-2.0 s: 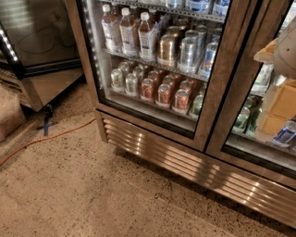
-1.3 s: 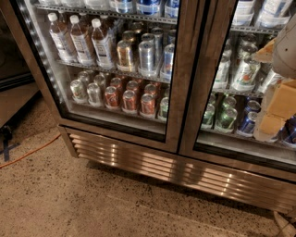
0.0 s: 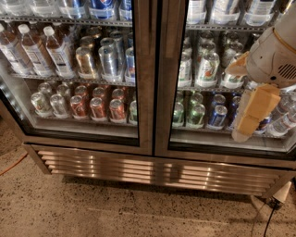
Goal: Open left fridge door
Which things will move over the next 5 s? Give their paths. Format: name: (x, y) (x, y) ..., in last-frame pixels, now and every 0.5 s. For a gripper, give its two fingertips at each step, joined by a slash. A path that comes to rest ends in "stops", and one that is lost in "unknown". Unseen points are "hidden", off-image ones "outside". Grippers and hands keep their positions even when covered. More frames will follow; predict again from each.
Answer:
robot gripper with yellow fingers: (226, 70)/(237, 139) (220, 76)/(233, 139) (214, 82)/(229, 139) (207, 82)/(231, 138) (200, 82)/(233, 137) (194, 81)/(223, 134) (196, 80)/(217, 132) (200, 82)/(210, 136) (204, 84)/(207, 138) (202, 75)/(208, 134) (200, 61)/(210, 127)

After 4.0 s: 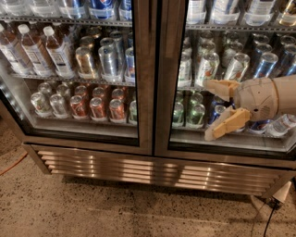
steel-framed glass fridge door: (78, 74) (78, 74) (78, 74) (84, 74) (102, 73) (102, 73) (102, 73) (102, 73) (96, 77) (96, 79) (111, 75)
robot gripper with yellow fingers: (204, 84)/(207, 138) (202, 75)/(208, 134) (200, 61)/(210, 127) (200, 49)/(212, 123) (200, 49)/(212, 122) (197, 51)/(216, 118) (198, 49)/(210, 117) (202, 46)/(201, 115) (202, 45)/(197, 113) stops

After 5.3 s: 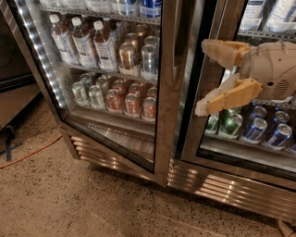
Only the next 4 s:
steel-framed glass fridge door: (107, 79) (105, 81) (103, 83) (101, 85) (100, 86) (128, 89) (156, 92) (162, 88) (159, 70)
robot gripper with yellow fingers: (203, 45)/(197, 113) (200, 48)/(194, 107) (191, 57)/(185, 87) (188, 66)/(187, 76) (189, 69)/(189, 73) stops

